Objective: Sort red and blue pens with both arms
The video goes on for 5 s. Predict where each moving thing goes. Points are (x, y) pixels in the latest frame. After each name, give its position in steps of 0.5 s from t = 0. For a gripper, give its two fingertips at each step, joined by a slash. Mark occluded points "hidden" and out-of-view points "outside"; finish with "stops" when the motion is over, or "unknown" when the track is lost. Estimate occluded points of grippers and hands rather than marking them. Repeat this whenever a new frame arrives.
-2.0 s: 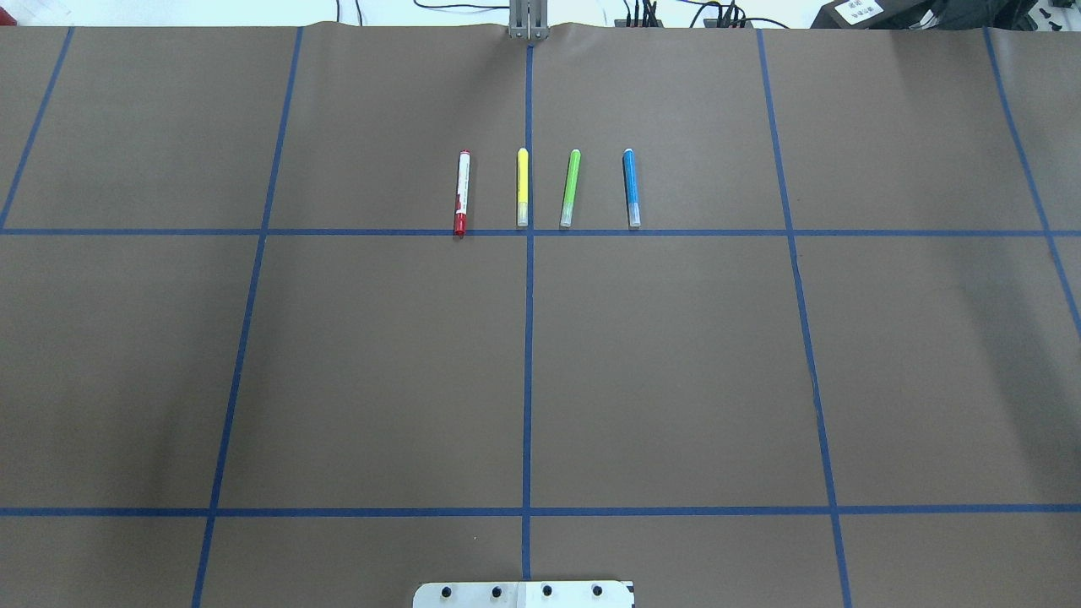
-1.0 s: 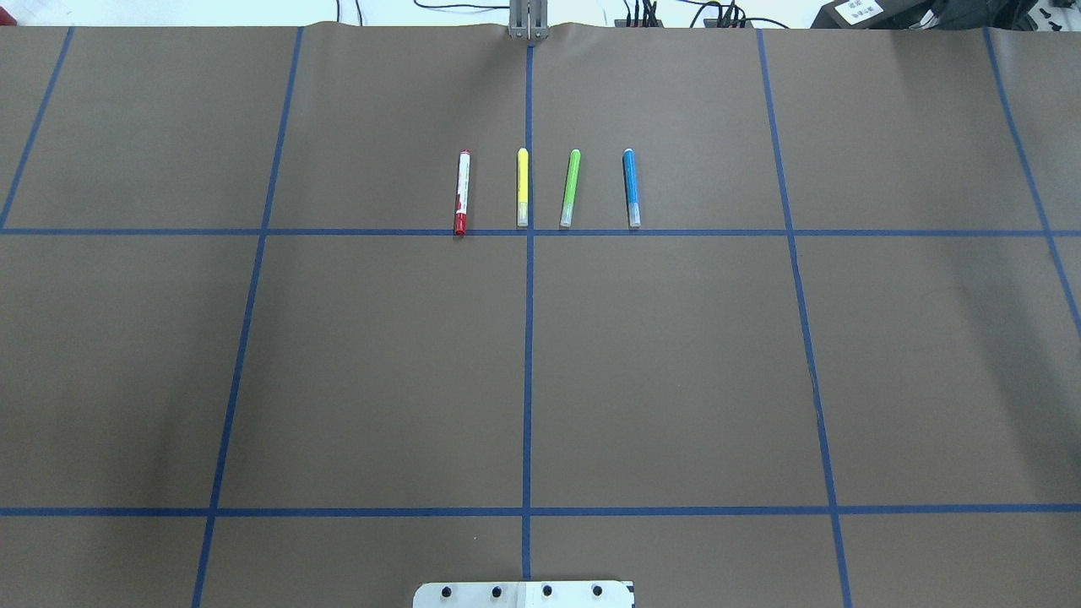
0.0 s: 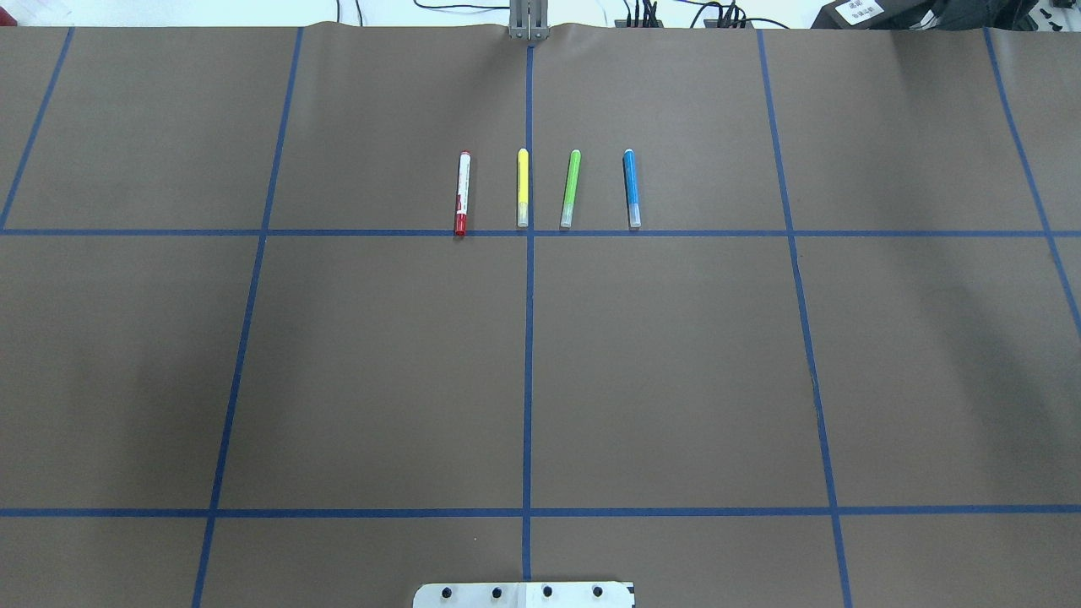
robot's left gripper: outside (53, 121)/(113, 137) (201, 116)/(259, 128) (342, 152)/(403, 156) (405, 177)/(461, 181) (429, 197)/(478, 202) (436, 201)/(477, 205) (442, 206)/(478, 209) (448, 214)/(482, 217) (450, 217)/(479, 219) (451, 219)/(474, 221)
robot's right gripper: outside (1002, 142)/(1073, 131) (924, 156)/(989, 151) (845, 149)/(907, 148) (804, 136)/(867, 139) (774, 137)/(837, 142) stops

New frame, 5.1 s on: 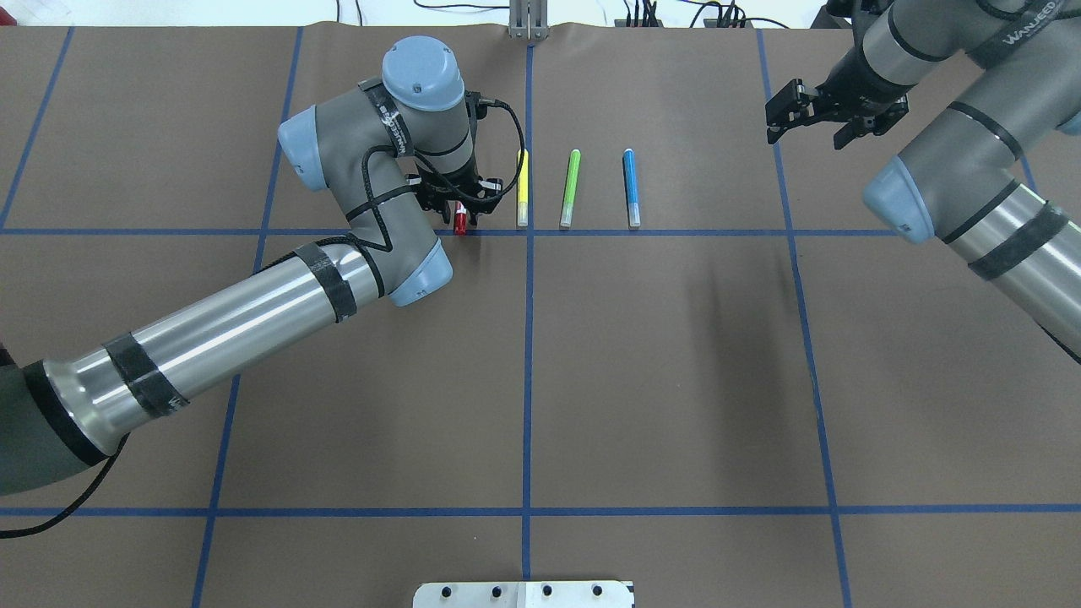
red and white marker: (461, 194) (460, 186) (443, 149) (389, 140) (335, 130) (300, 124) (300, 124) (299, 125) (299, 125) (299, 125) (259, 110)
blue pen: (632, 187) (632, 187) (632, 187) (632, 187) (632, 187) (632, 187) (632, 187) (632, 187) (632, 187) (628, 184) (653, 158)
robot's left gripper: (452, 220)/(473, 221) (461, 208)/(471, 208) (436, 167)/(446, 166) (383, 135)/(394, 134) (314, 146)/(324, 145) (299, 156)/(309, 154) (299, 156)/(310, 154) (298, 157)/(309, 156) (297, 157)/(308, 156) (297, 156)/(308, 155) (264, 144)/(275, 143)
robot's right gripper: (770, 138)/(831, 143) (768, 135)/(830, 142) (738, 148)/(799, 155) (659, 163)/(718, 169) (629, 172)/(678, 175) (625, 191)/(665, 190) (618, 199)/(655, 196) (622, 208)/(652, 206) (626, 209)/(643, 207) (625, 200)/(635, 199) (644, 180)/(654, 178)

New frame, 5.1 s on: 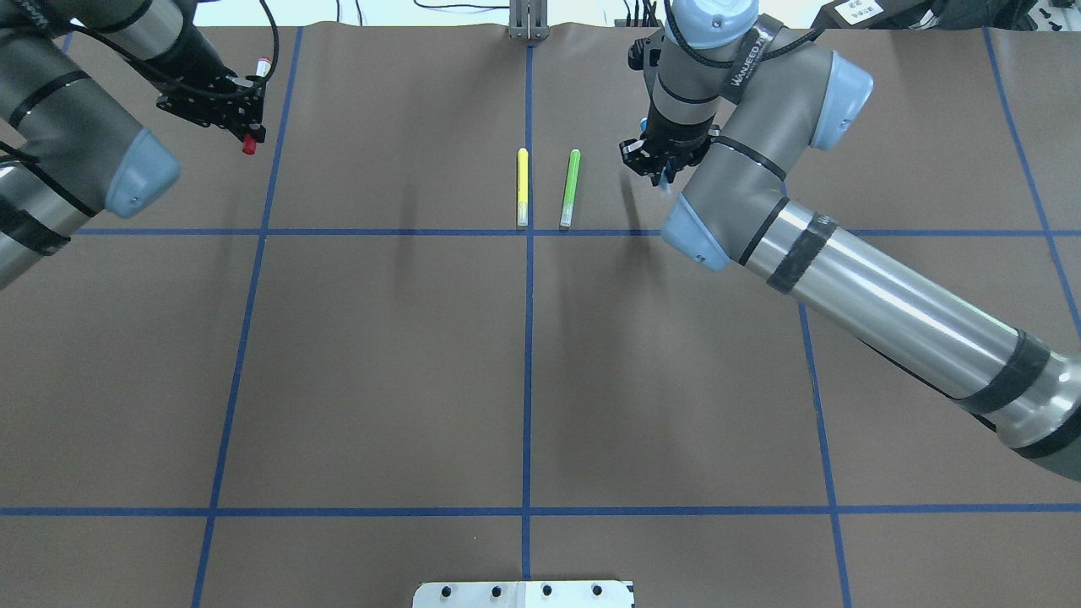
red and white marker: (255, 108) (213, 93) (169, 86) (19, 66) hidden hidden hidden hidden hidden hidden hidden
blue pen: (655, 155) (765, 163) (856, 162) (970, 199) hidden hidden hidden hidden hidden hidden hidden
robot's left gripper: (257, 142)/(268, 141) (207, 128)/(219, 129) (141, 123)/(154, 126) outside outside outside outside outside outside outside outside
robot's right gripper: (652, 180)/(662, 178) (767, 188)/(777, 184) (885, 189)/(896, 181) (992, 229)/(1004, 221) outside outside outside outside outside outside outside

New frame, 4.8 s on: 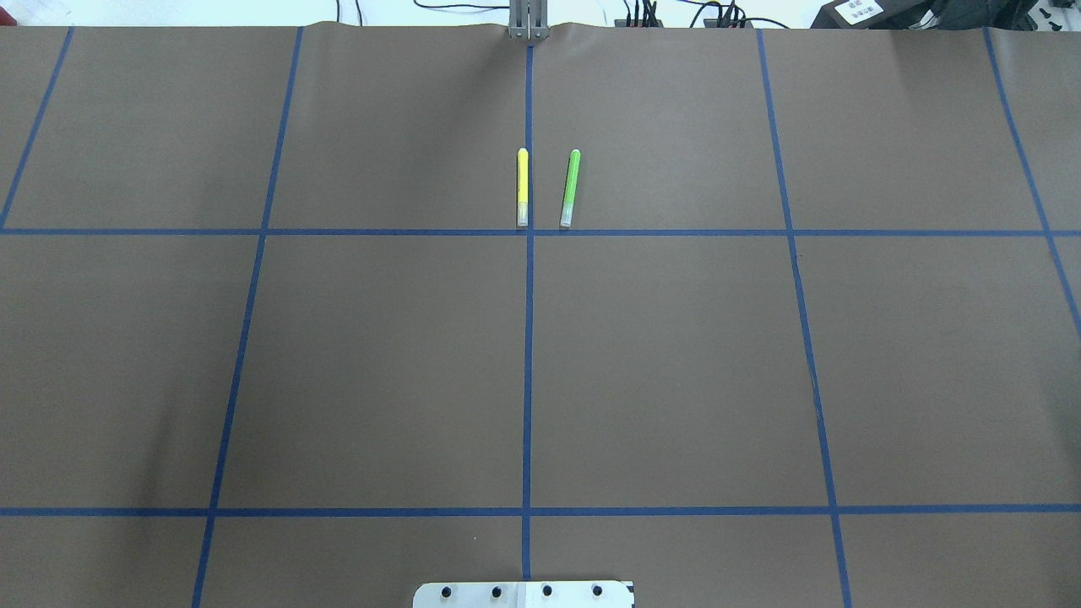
robot's right gripper: outside outside outside outside outside outside outside outside outside (1074, 207)/outside (1043, 202)/outside

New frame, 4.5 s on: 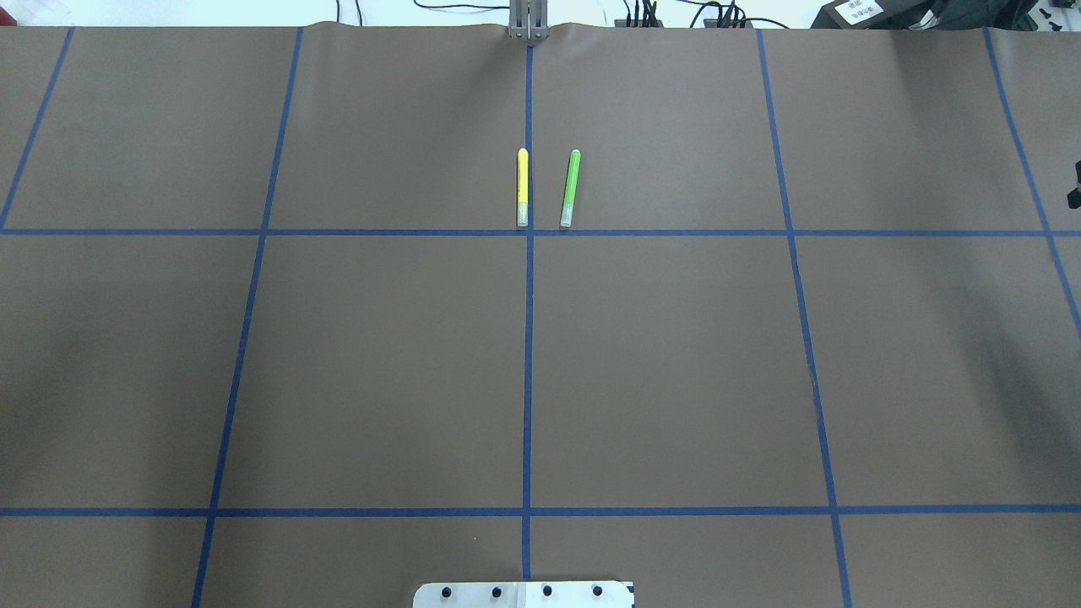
robot's right gripper: (1074, 207)/outside (1043, 201)/outside (1035, 195)/outside (1037, 196)/outside (1036, 194)/outside (1036, 193)/outside (1027, 190)/outside (1019, 180)/outside (999, 173)/(1068, 189) (997, 169)/(1066, 185) (1018, 180)/outside

